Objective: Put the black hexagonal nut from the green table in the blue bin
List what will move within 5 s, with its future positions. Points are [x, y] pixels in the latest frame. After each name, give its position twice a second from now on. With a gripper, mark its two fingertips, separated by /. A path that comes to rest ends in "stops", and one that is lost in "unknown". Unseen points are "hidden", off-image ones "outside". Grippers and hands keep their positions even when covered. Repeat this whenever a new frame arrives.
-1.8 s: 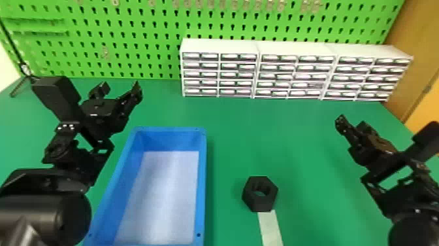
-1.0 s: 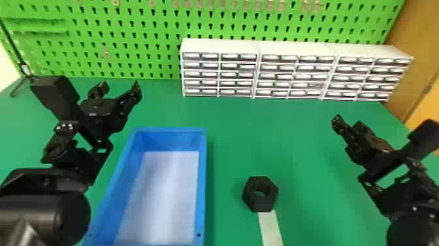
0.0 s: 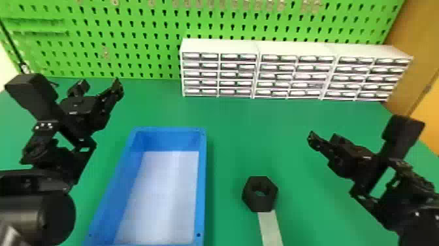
robot's left gripper: [89, 80]/[119, 79] [81, 81]/[111, 79] [72, 82]/[102, 80] [66, 85]/[97, 82] [66, 87]/[97, 85] [65, 89]/[96, 86] [66, 88]/[97, 86] [65, 88]/[96, 85] [66, 87]/[97, 85] [71, 87]/[102, 85] [77, 87]/[107, 85]
robot's right gripper: [310, 133]/[330, 135] [316, 138]/[338, 140] [311, 151]/[333, 152] [313, 155]/[336, 155] [301, 165]/[323, 164] [294, 177]/[316, 176] [296, 180]/[318, 179] [293, 181]/[315, 180] [293, 181]/[316, 180] [290, 176]/[311, 176] [276, 171]/[297, 172]

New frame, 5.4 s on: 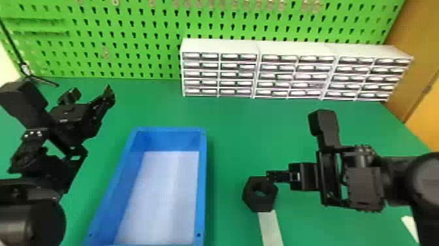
robot's right gripper: [267, 176]/[288, 176] [263, 175]/[284, 174] [256, 176]/[276, 174] [250, 180]/[271, 178] [242, 181]/[261, 179] [240, 183]/[260, 180] [236, 185]/[255, 182] [236, 188]/[255, 185] [236, 191]/[255, 188] [236, 194]/[254, 191] [236, 197]/[254, 193]

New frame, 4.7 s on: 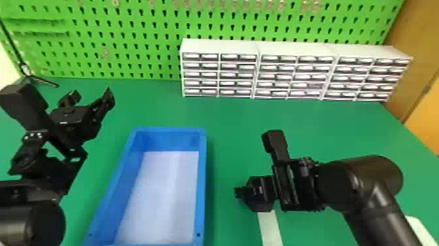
black hexagonal nut: [260, 194] [259, 193] [258, 192] [254, 192] [252, 192] [253, 190] [265, 181] [315, 160] [350, 135] [323, 96] [296, 57]
robot's right gripper: [236, 195]/[254, 192] [236, 197]/[254, 193] [235, 197]/[252, 193] [237, 196]/[246, 193] [237, 194]/[246, 192] [238, 190]/[247, 187] [250, 180]/[256, 179] [294, 166]/[300, 166] [343, 131]/[349, 131] [345, 88]/[352, 88] [297, 48]/[304, 47]

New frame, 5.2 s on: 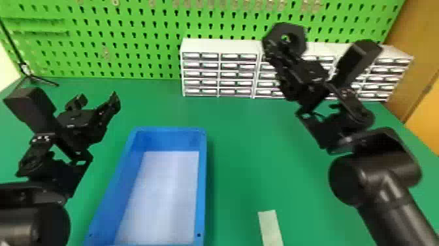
black hexagonal nut: [285, 42] [233, 63] [181, 84] [162, 102] [161, 208] [163, 224] stops
robot's left gripper: [88, 95]/[117, 93] [89, 95]/[118, 93] [88, 92]/[117, 90] [88, 91]/[117, 89] [88, 91]/[117, 89] [88, 91]/[116, 89] [86, 91]/[115, 89] [83, 90]/[112, 87] [80, 89]/[109, 86] [79, 85]/[109, 82] [72, 89]/[102, 85]
robot's right gripper: [269, 41]/[276, 40] [198, 60]/[204, 58] [158, 88]/[164, 85] [144, 102]/[153, 98] [141, 118]/[158, 111] [158, 108]/[175, 102] [214, 88]/[229, 85] [273, 95]/[289, 96] [316, 103]/[332, 107] [338, 107]/[355, 111] [323, 102]/[340, 105]

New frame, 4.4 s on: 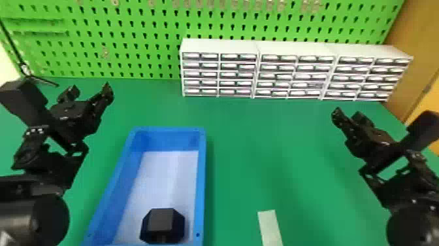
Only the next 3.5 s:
robot's left gripper: [79, 86]/[109, 83] [74, 86]/[104, 83] [70, 94]/[99, 90] [71, 96]/[100, 91] [68, 96]/[97, 91] [77, 100]/[105, 96] [81, 100]/[108, 95] [75, 96]/[103, 91]
robot's right gripper: [336, 108]/[353, 112] [327, 103]/[345, 106] [316, 103]/[333, 105] [314, 105]/[332, 106] [315, 102]/[333, 103] [317, 104]/[335, 105] [315, 100]/[333, 102] [314, 102]/[331, 103]

